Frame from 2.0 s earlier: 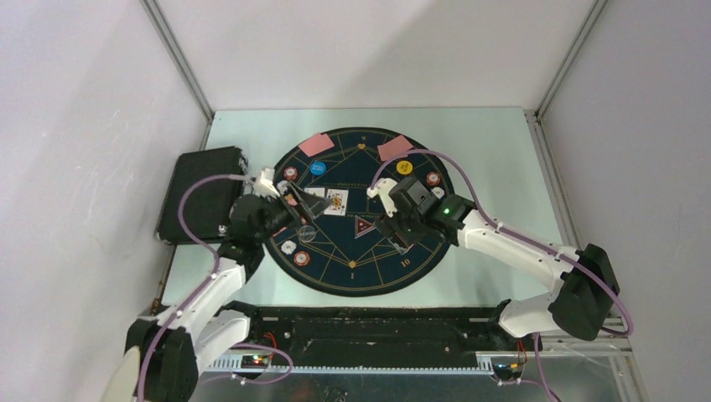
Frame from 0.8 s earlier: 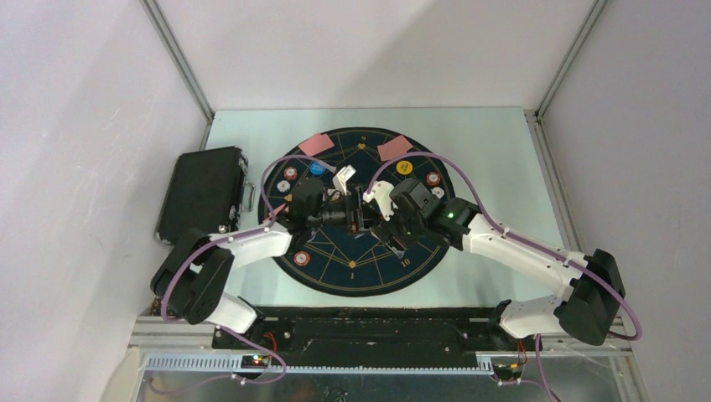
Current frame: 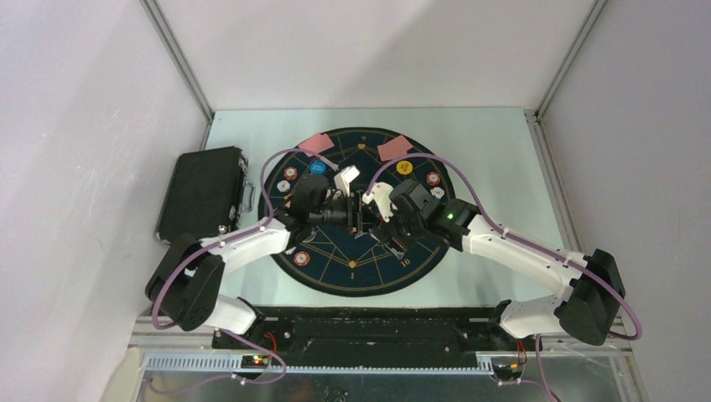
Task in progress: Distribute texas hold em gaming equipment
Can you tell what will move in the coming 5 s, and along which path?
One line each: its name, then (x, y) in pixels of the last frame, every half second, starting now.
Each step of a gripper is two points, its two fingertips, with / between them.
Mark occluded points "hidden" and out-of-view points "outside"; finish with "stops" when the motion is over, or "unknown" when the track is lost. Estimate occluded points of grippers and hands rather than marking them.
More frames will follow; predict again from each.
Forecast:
red-backed king playing card: hidden (386, 227) (385, 225) (383, 221) (383, 220) (382, 219) (371, 209) (363, 199) (349, 161) (352, 158) (356, 181)
deck of red-backed cards: (392, 235) (392, 235) (392, 234) (393, 232) (393, 232) (393, 232) (393, 232) (399, 227) (410, 220) (428, 211) (431, 212)
robot's left gripper: (377, 229)/(387, 228) (374, 225)/(377, 225) (370, 222)/(370, 222) (353, 212)/(353, 212) (361, 219)/(371, 221) (372, 225)/(373, 225) (359, 213)/(359, 213) (348, 207)/(348, 207) (333, 167)/(333, 167) (342, 177)/(342, 177) (350, 183)/(350, 183)
robot's right gripper: (387, 247)/(399, 228) (387, 246)/(400, 228) (385, 244)/(398, 226) (388, 243)/(402, 225) (388, 243)/(402, 225) (388, 243)/(402, 225) (389, 242)/(403, 224) (393, 237)/(408, 220) (402, 226)/(420, 212) (420, 209)/(440, 199) (421, 213)/(441, 204)

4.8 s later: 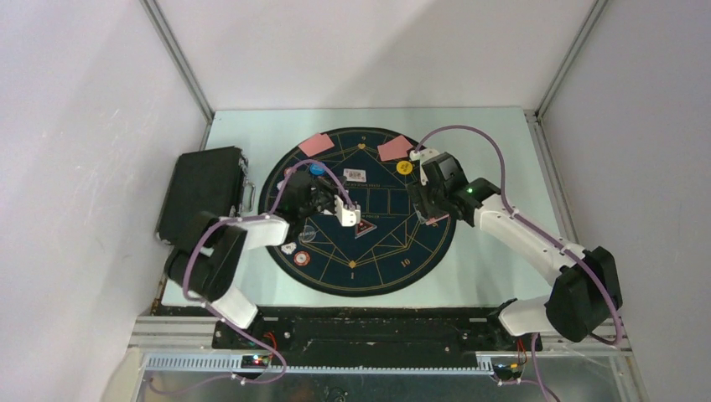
red-backed king playing card: (354, 175) (360, 192) (361, 198) stops
deck of red-backed cards: (431, 212) (431, 212) (431, 213) (431, 213) (431, 213) (432, 216) (436, 225) stops
robot's left gripper: (346, 179)/(346, 179) (352, 193)/(352, 193) (352, 206)/(352, 206) (353, 207)/(351, 212) (352, 196)/(348, 219) (342, 128)/(362, 158) (336, 158)/(367, 162) (347, 190)/(376, 195) (346, 194)/(374, 201) stops
robot's right gripper: (420, 212)/(441, 203) (419, 214)/(439, 205) (419, 215)/(439, 206) (419, 215)/(439, 206) (419, 216)/(439, 207) (417, 215)/(438, 207) (424, 228)/(445, 221) stops

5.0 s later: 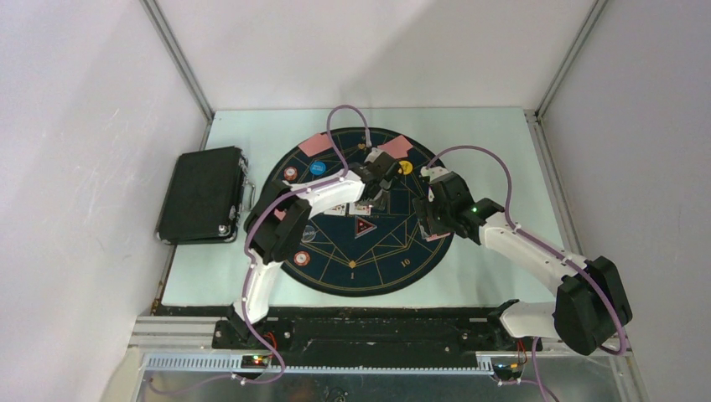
black and red triangular marker: (363, 227) (363, 227) (363, 227) (363, 227) (363, 227) (363, 227) (363, 227) (363, 227) (345, 204) (336, 164) (336, 143)
robot's left gripper: (342, 194)/(370, 202) (341, 193)/(368, 202) (344, 206)/(373, 212) (352, 218)/(380, 224) (349, 222)/(377, 229) (351, 222)/(378, 225) (353, 223)/(377, 225) (357, 224)/(376, 225) (346, 213)/(366, 214) (325, 153)/(344, 150) (332, 139)/(350, 139)

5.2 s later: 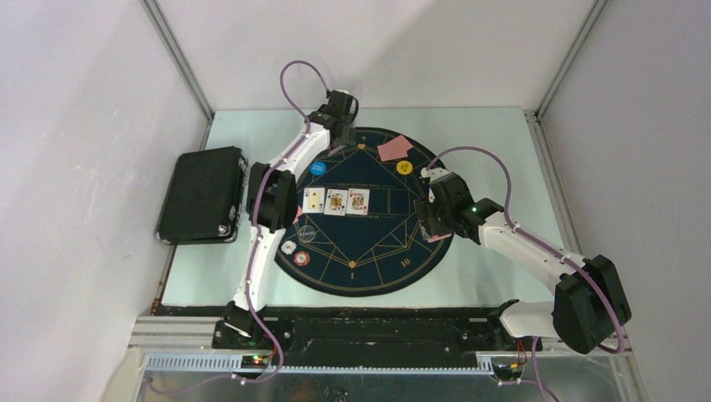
deck of red-backed cards: (437, 229) (437, 229) (437, 229) (421, 236) (409, 242) (400, 247) stops
robot's left gripper: (330, 142)/(347, 142) (324, 149)/(343, 149) (321, 149)/(348, 149) (308, 152)/(337, 148) (347, 226)/(364, 223) (372, 235)/(384, 231) (384, 238)/(397, 236) (384, 241)/(398, 241) (380, 238)/(393, 238) (378, 235)/(387, 235) (378, 233)/(383, 233)
robot's right gripper: (423, 230)/(443, 223) (423, 230)/(444, 223) (424, 229)/(444, 223) (411, 240)/(428, 227) (399, 259)/(410, 241) (394, 258)/(405, 239) (393, 258)/(403, 238) (393, 259)/(403, 239) (393, 258)/(404, 238) stops

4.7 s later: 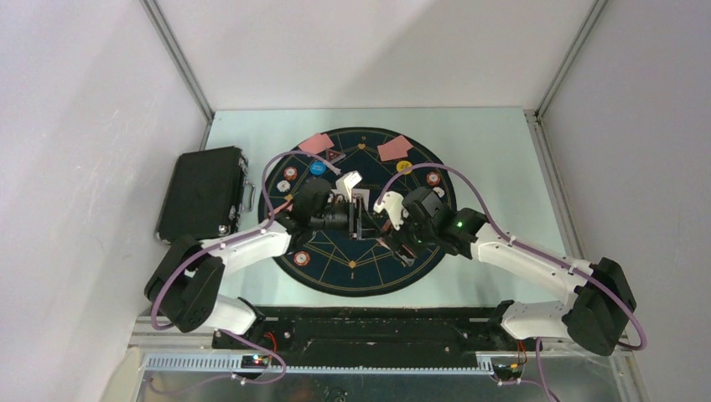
red-backed playing card: (392, 235) (392, 235) (392, 232) (392, 232) (392, 232) (392, 232) (392, 232) (389, 230) (379, 223) (368, 212) (358, 201)
deck of red-backed cards: (400, 244) (400, 244) (401, 242) (401, 242) (401, 242) (401, 242) (402, 242) (402, 242) (404, 241) (416, 234) (429, 227)
robot's left gripper: (377, 233)/(384, 234) (380, 233)/(381, 233) (374, 227)/(374, 227) (368, 226)/(382, 227) (382, 229)/(394, 230) (385, 233)/(396, 234) (386, 232)/(393, 233) (385, 229)/(386, 229) (370, 223)/(370, 223) (355, 217)/(355, 217) (352, 202)/(352, 202)
robot's right gripper: (395, 254)/(407, 236) (396, 253)/(408, 235) (396, 251)/(408, 233) (397, 251)/(409, 233) (396, 252)/(408, 234) (396, 251)/(408, 232) (397, 251)/(410, 233) (397, 251)/(409, 233) (397, 249)/(410, 232) (402, 242)/(417, 226) (423, 228)/(443, 217)

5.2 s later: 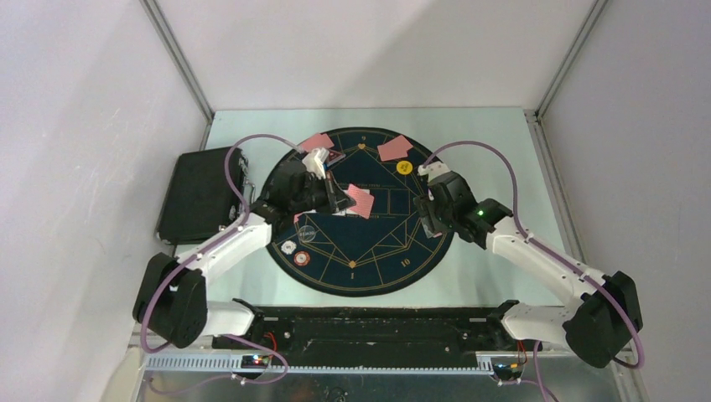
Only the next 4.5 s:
red-backed playing card: (359, 201) (364, 204) (370, 208) (375, 211) (376, 203) stops
robot's left gripper: (354, 202)/(354, 202) (377, 188)/(377, 188) (369, 197)/(369, 197) (373, 207)/(373, 207) (376, 198)/(376, 198) (377, 196)/(377, 197) (376, 190)/(380, 200) (372, 184)/(378, 198) (373, 171)/(383, 193) (332, 167)/(356, 181)
robot's right gripper: (427, 224)/(448, 215) (426, 226)/(447, 217) (425, 228)/(446, 220) (426, 229)/(446, 220) (426, 229)/(446, 220) (426, 229)/(446, 220) (426, 229)/(446, 220) (426, 229)/(446, 220) (426, 229)/(446, 220) (416, 234)/(435, 222)

